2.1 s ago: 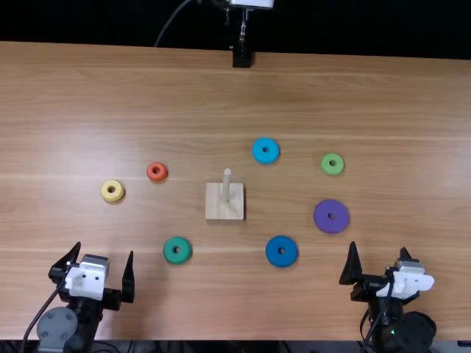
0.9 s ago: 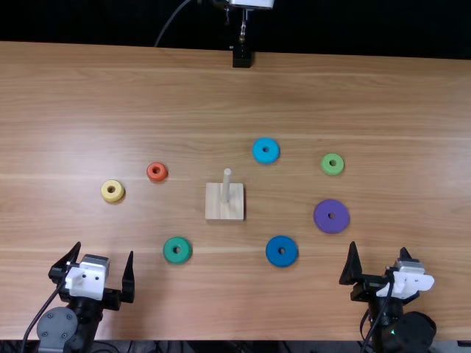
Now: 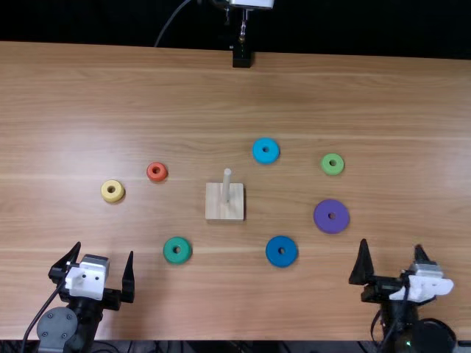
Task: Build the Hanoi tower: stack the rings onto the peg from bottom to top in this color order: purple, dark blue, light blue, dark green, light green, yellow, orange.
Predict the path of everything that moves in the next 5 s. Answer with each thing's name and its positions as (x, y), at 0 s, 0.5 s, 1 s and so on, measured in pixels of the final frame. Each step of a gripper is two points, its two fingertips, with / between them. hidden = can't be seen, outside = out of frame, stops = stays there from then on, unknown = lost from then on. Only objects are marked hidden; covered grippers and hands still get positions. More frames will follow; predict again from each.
purple ring: (331, 216) (331, 216) (331, 216) (331, 216) (331, 216) (331, 216) (331, 216) (331, 216) (335, 217) (329, 202) (296, 183)
robot's right gripper: (362, 239)/(414, 243) (348, 222)/(400, 220) (316, 216)/(362, 217) (304, 214)/(347, 216) (306, 197)/(348, 200) (308, 200)/(349, 204) (308, 209)/(349, 214) (310, 211)/(350, 216) (318, 212)/(353, 216) (316, 197)/(353, 199) (271, 187)/(311, 177)

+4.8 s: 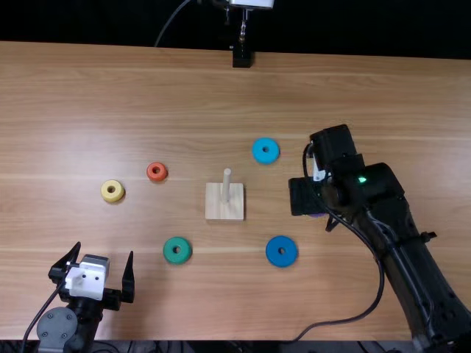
purple ring: (313, 198) (270, 163) (241, 157) (230, 162) hidden hidden hidden hidden (226, 199) stops
robot's right gripper: (293, 196)/(332, 191) (247, 168)/(289, 155) (221, 164)/(260, 148) (209, 171)/(248, 154) (205, 172)/(242, 155) (205, 173)/(242, 157) (207, 181)/(243, 165) (207, 186)/(242, 170) (203, 187)/(243, 169) (216, 158)/(268, 137) (302, 155)/(369, 142)

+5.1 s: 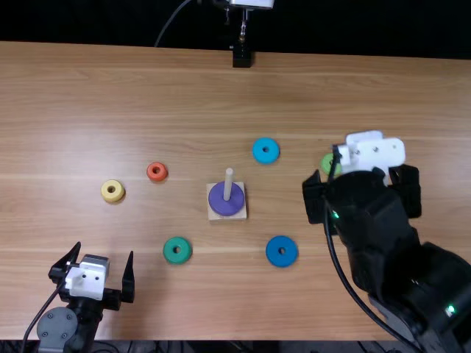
dark blue ring: (282, 251) (282, 251) (282, 251) (282, 251) (282, 251) hidden (282, 251) (282, 251) (282, 251) (282, 251) (277, 236)
robot's right gripper: (317, 171)/(385, 159) (341, 226)/(404, 210) (316, 257)/(364, 235) (296, 248)/(340, 238) (278, 257)/(321, 249) (262, 254)/(303, 241) (259, 253)/(299, 241) (257, 254)/(297, 242) (255, 257)/(295, 244) (261, 260)/(297, 248) (259, 252)/(288, 242)

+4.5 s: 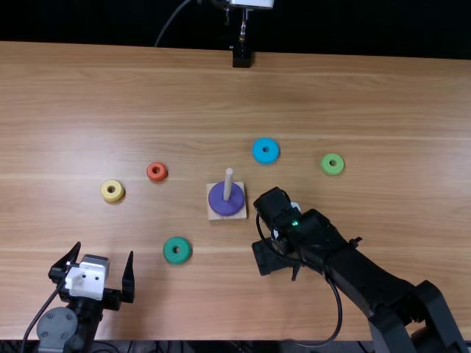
dark blue ring: (282, 251) (276, 235) (271, 220) (265, 205) (252, 188) hidden (229, 173) hidden hidden hidden hidden
robot's right gripper: (262, 260)/(297, 249) (259, 252)/(288, 242) (254, 234)/(286, 223) (249, 215)/(284, 201) (236, 196)/(270, 181) (218, 191)/(251, 175) (213, 183)/(246, 167) (211, 184)/(244, 168) (208, 176)/(240, 158) (209, 177)/(240, 158) (209, 181)/(238, 160)

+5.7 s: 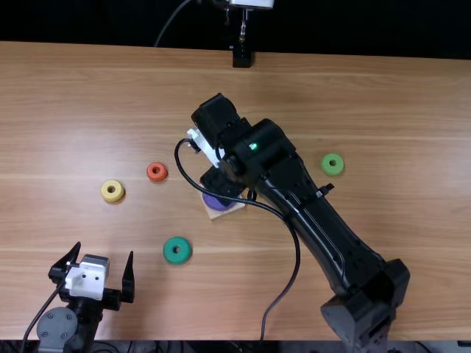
robot's right gripper: (216, 187)/(240, 161) (223, 200)/(245, 172) (282, 238)/(305, 210) (305, 257)/(330, 233) (298, 255)/(321, 233) (295, 258)/(317, 236) (295, 256)/(323, 229) (287, 243)/(329, 232) (282, 239)/(325, 232) (285, 240)/(327, 234) (281, 234)/(322, 229)

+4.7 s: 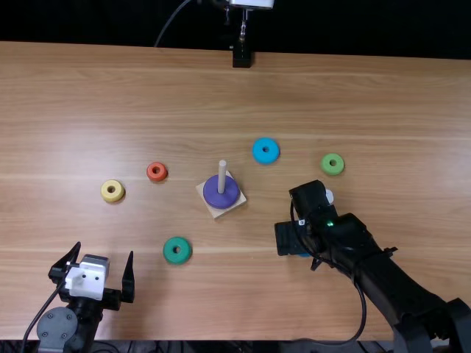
dark blue ring: (304, 241) (304, 241) hidden hidden (297, 228) hidden hidden hidden hidden hidden (224, 171)
robot's right gripper: (282, 236)/(323, 230) (281, 235)/(323, 230) (282, 240)/(323, 234) (286, 242)/(317, 238) (290, 249)/(322, 242) (261, 207)/(295, 195) (235, 182)/(268, 168) (219, 169)/(252, 154) (205, 165)/(238, 149) (203, 168)/(235, 151) (204, 172)/(236, 156)

